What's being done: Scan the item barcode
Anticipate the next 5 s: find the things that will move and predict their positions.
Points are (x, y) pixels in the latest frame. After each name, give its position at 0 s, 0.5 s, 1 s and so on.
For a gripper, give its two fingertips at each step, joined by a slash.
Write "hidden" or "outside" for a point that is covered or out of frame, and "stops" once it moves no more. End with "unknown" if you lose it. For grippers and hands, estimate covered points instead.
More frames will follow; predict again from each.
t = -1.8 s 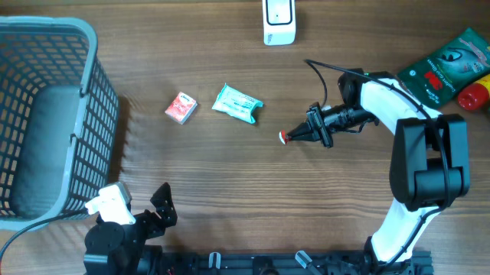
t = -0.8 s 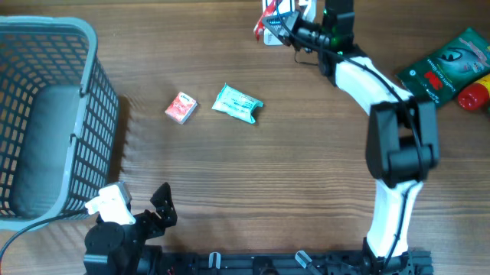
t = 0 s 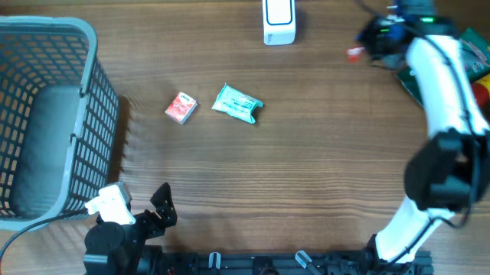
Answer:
red sachet stick: (366, 52) (452, 135) (452, 161) stops
light teal wipes packet: (237, 104) (237, 104) (237, 104) (237, 104) (237, 105) (239, 116) (245, 139) (247, 148) (244, 142) (244, 139) (271, 145)
robot's right gripper: (365, 45)/(365, 45) (454, 119)/(457, 129) (344, 73)/(356, 91) (242, 97)/(265, 107) (241, 99)/(256, 107) (248, 125)/(249, 125) (253, 141)/(254, 142) (256, 149)/(256, 150) (257, 149)/(258, 150) (252, 140)/(253, 141) (276, 146)/(277, 147)

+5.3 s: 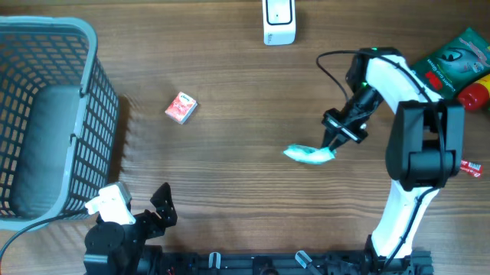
light teal wipes packet: (309, 154) (293, 85) (277, 15) (307, 34) (425, 105) stops
small pink tissue pack: (181, 108) (181, 108) (181, 108) (181, 108) (181, 108) (181, 108) (181, 108) (181, 108) (187, 109) (220, 119) (255, 173)
robot's right gripper: (323, 153)/(324, 154) (312, 99)/(313, 99) (289, 20)/(290, 21) (321, 40)/(321, 41) (442, 104)/(445, 115) (353, 48)/(369, 72) (184, 83)/(206, 96) (181, 103)/(194, 113) (187, 114)/(187, 114) (236, 112)/(236, 112) (264, 159)/(264, 159)

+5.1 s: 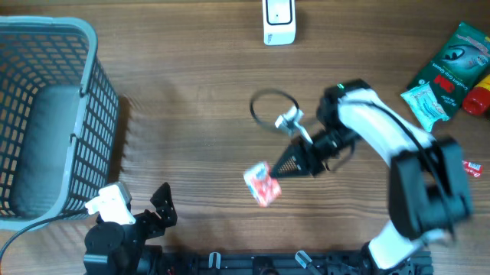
small pink tissue pack: (262, 184) (261, 188) (268, 135) (277, 69) (300, 57) (300, 57) (300, 57) (300, 59) (298, 59) (296, 57) hidden
robot's right gripper: (272, 175)/(272, 175) (273, 178)/(273, 178) (269, 170)/(269, 170) (284, 68)/(284, 68) (286, 16)/(287, 16) (321, 26)/(335, 30) (290, 48)/(300, 48) (297, 35)/(310, 34) (300, 62)/(308, 62) (303, 31)/(304, 31) outside

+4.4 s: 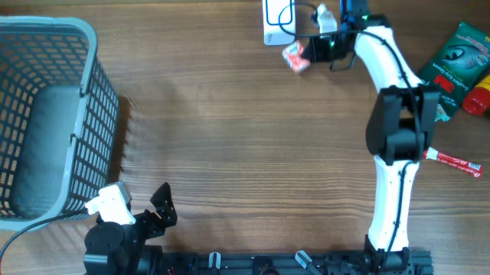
small pink tissue pack: (296, 57) hidden hidden hidden hidden hidden (475, 156) stops
robot's right gripper: (302, 55)/(303, 55) outside outside (330, 15)/(330, 14) (469, 109)/(470, 110) (466, 87)/(488, 120) (440, 47)/(477, 69) (418, 111)/(473, 114) (360, 138)/(409, 116) (345, 143)/(383, 132) (347, 143)/(383, 139)

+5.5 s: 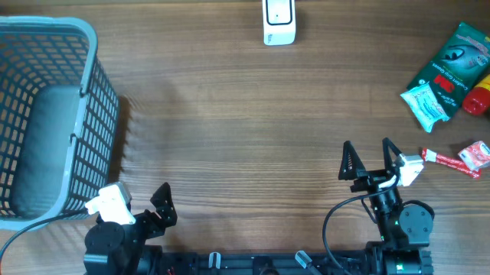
robot's left gripper: (130, 196)/(167, 185) (127, 147)/(166, 144) (129, 150)/(170, 148) stops
robot's right gripper: (347, 142)/(383, 139) (347, 142)/(383, 139) (347, 142)/(383, 139) (347, 142)/(383, 139) (348, 143)/(387, 138) (344, 145)/(384, 137) (337, 147)/(377, 137) (350, 143)/(391, 138) (360, 140)/(403, 138) stops

